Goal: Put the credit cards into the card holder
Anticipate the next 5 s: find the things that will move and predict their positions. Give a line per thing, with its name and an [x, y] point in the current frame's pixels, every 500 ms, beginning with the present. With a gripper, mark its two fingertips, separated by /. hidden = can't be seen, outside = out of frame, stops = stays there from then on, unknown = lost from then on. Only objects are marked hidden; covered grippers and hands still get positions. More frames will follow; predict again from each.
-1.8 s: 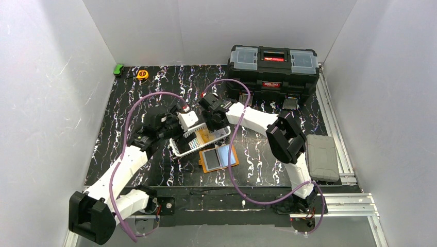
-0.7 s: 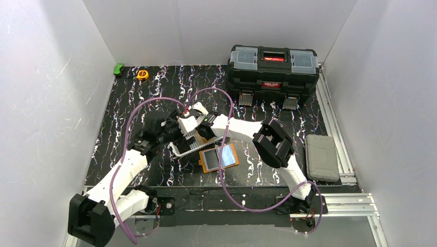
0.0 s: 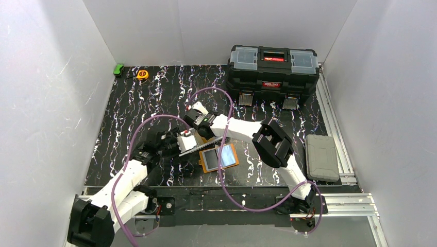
left gripper: [182, 158]/[190, 149] [186, 168]/[192, 160] [189, 172]/[194, 164] stops

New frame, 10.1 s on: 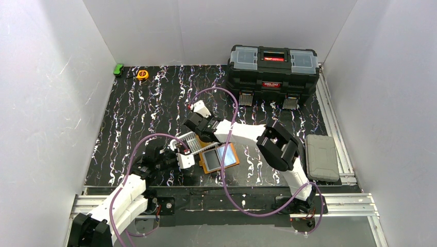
silver credit card with black stripe: hidden [219, 133] [219, 133] [219, 133] [219, 131] [221, 122] stops
grey credit card with black stripe: hidden hidden hidden hidden [219, 131] [221, 122] stops
left gripper: [189, 169]/[194, 160] [189, 170]/[194, 161] [189, 170]/[194, 161] [187, 166]/[194, 156] [182, 152]/[194, 140] [190, 142]/[205, 132] [197, 136]/[210, 128] [205, 133]/[209, 127] [206, 130]/[209, 126] [207, 128]/[209, 124] [207, 126]/[209, 122]
right gripper: [206, 143]/[215, 138] [212, 139]/[220, 135] [213, 139]/[221, 134] [219, 132]/[223, 130] [221, 124]/[224, 123] [218, 116]/[220, 118] [215, 118]/[217, 120] stops

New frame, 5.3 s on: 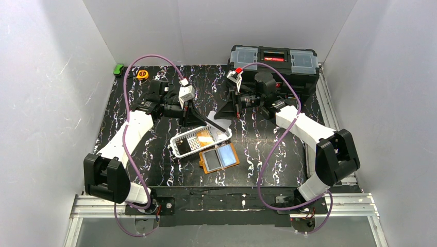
silver credit card with black stripe: [218, 122] [217, 118] [217, 117] [217, 117] [218, 120] [220, 125] [225, 126] [233, 124] [228, 122] [224, 121] [220, 122]
grey credit card with black stripe: [218, 122] [217, 118] [217, 117] [217, 117] [213, 120] [210, 122] [209, 127] [211, 134] stops
left gripper: [206, 124]/[208, 121] [206, 121]/[207, 119] [206, 120]/[207, 118] [205, 119]/[206, 117] [202, 118]/[203, 116] [201, 119]/[203, 117] [201, 123]/[205, 120] [199, 132]/[211, 127] [208, 126]/[216, 118] [216, 121]/[219, 113] [214, 120]/[216, 117]
right gripper: [214, 117]/[216, 119] [213, 113]/[215, 115] [213, 112]/[215, 114] [213, 112]/[215, 114] [214, 115]/[216, 117] [215, 119]/[217, 121] [220, 120]/[222, 122] [231, 117]/[233, 120] [226, 116]/[228, 118] [221, 115]/[223, 117] [221, 111]/[225, 115]

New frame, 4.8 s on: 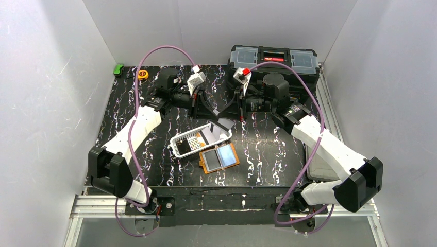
silver credit card with black stripe: [223, 121] [215, 122] [208, 122] [210, 114] [210, 111] [209, 109] [209, 108] [210, 106] [210, 106] [212, 104] [213, 102]
left gripper: [216, 119]/[218, 116] [211, 122]/[213, 118] [205, 124]/[207, 121] [206, 119]/[208, 115] [207, 116]/[209, 112] [207, 113]/[209, 110] [208, 112]/[210, 108] [208, 111]/[210, 108] [210, 111]/[212, 108] [210, 110]/[212, 106] [211, 114]/[213, 105]
right gripper: [218, 115]/[221, 117] [226, 105]/[234, 110] [234, 95]/[247, 103] [229, 99]/[247, 110] [224, 101]/[241, 112] [219, 103]/[234, 114] [216, 105]/[224, 112] [216, 107]/[219, 111] [215, 104]/[217, 106] [217, 102]/[219, 104] [217, 100]/[219, 102]

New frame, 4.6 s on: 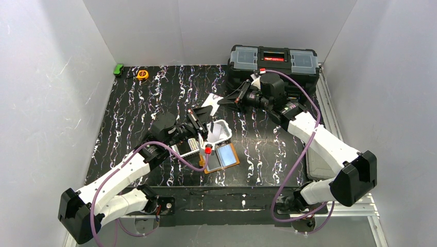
silver credit card with black stripe: [212, 103] [213, 102] [213, 101] [223, 116] [235, 136] [243, 149] stops
left gripper: [210, 110]/[212, 106] [211, 116]/[214, 105] [212, 122]/[215, 105] [199, 138]/[207, 122] [192, 155]/[203, 144] [206, 166]/[208, 160] [209, 168]/[212, 161] stops
right gripper: [217, 102]/[219, 104] [217, 99]/[219, 101] [218, 97]/[220, 99] [227, 110]/[229, 112] [238, 129]/[240, 131] [245, 143]/[247, 145] stops

